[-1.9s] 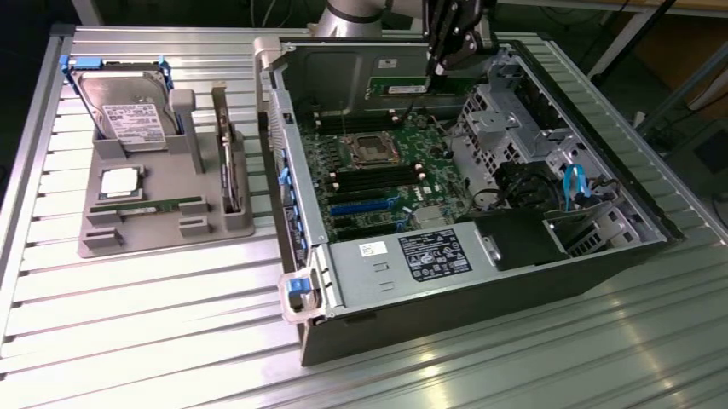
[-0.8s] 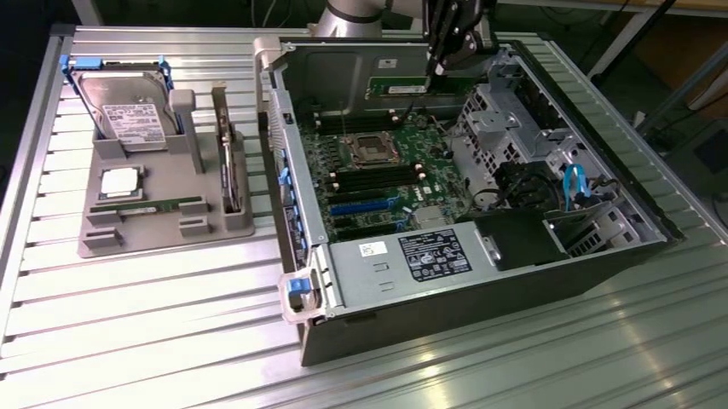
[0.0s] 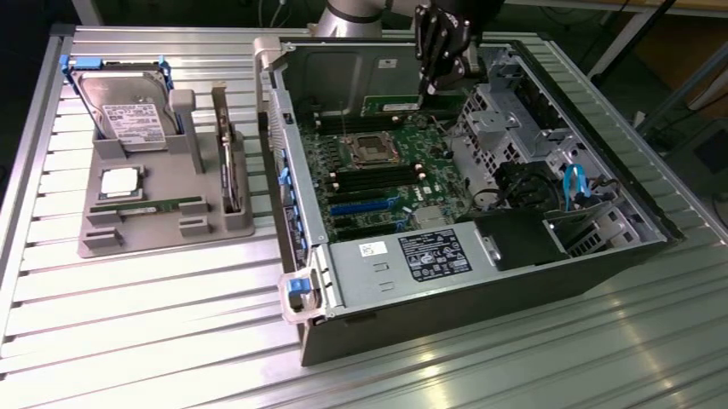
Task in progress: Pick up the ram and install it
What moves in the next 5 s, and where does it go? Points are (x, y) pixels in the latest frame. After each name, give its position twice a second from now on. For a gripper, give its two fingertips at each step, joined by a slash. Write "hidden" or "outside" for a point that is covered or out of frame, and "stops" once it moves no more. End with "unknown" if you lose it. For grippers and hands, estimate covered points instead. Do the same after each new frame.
green RAM stick: (414, 105) (410, 113) (408, 117) (405, 122) (399, 131) (395, 141) (390, 150) (389, 154) (388, 157) stops
black robot gripper: (421, 106)/(420, 101) (417, 114)/(416, 110) (415, 118)/(414, 113) (412, 123)/(411, 119) (406, 133)/(405, 129) (401, 142)/(400, 138) (397, 151)/(396, 147) (396, 155)/(394, 150) (394, 158)/(393, 153) stops

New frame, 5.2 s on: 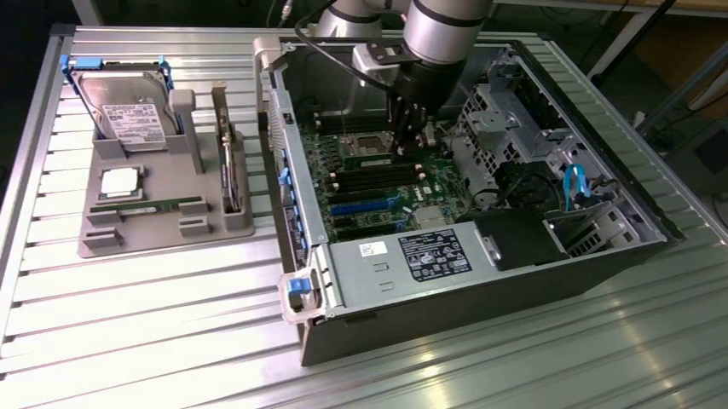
green RAM stick: (387, 159) (386, 160) (385, 162) (384, 165) (384, 166) (383, 168) stops
black robot gripper: (394, 160)/(392, 156) (393, 161)/(392, 156) (392, 163)/(391, 158) (391, 166)/(390, 161) (390, 167)/(389, 163) (389, 169)/(388, 164) stops

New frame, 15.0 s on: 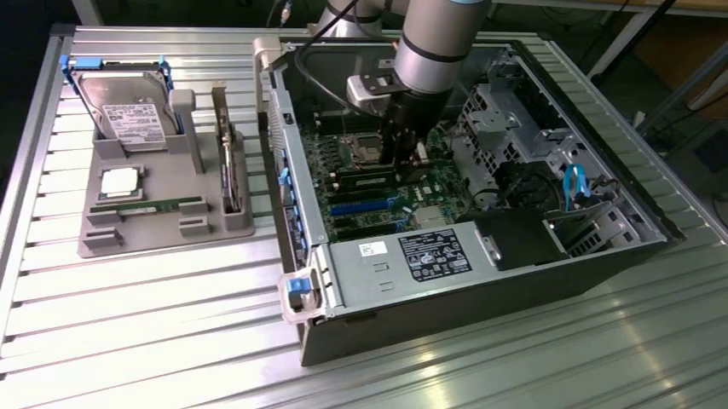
black robot gripper: (396, 184)/(383, 160) (397, 179)/(385, 155) (399, 173)/(387, 149) (403, 164)/(390, 141) (405, 157)/(392, 134) (407, 150)/(394, 128) (410, 144)/(396, 122) (411, 142)/(397, 119) (408, 139)/(400, 124) (405, 134)/(404, 130) (406, 132)/(405, 129)

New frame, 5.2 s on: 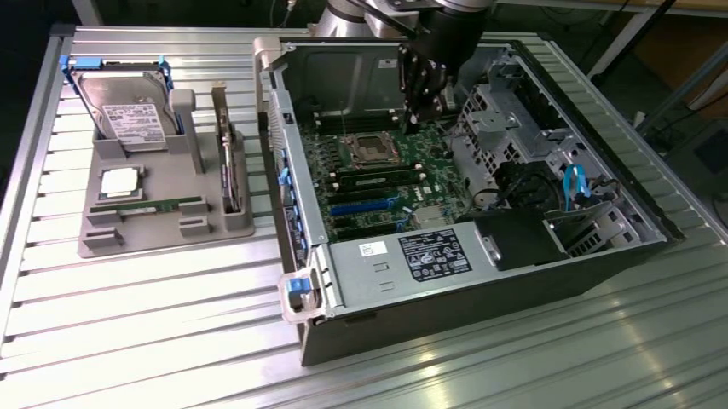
black robot gripper: (406, 132)/(405, 128) (423, 131)/(422, 128) (440, 131)/(439, 127) (439, 134)/(437, 130) (436, 139)/(435, 136) (433, 146)/(431, 142) (428, 154)/(427, 150) (425, 158)/(424, 155) (422, 161)/(421, 158) (419, 164)/(418, 161) (416, 167)/(415, 164)

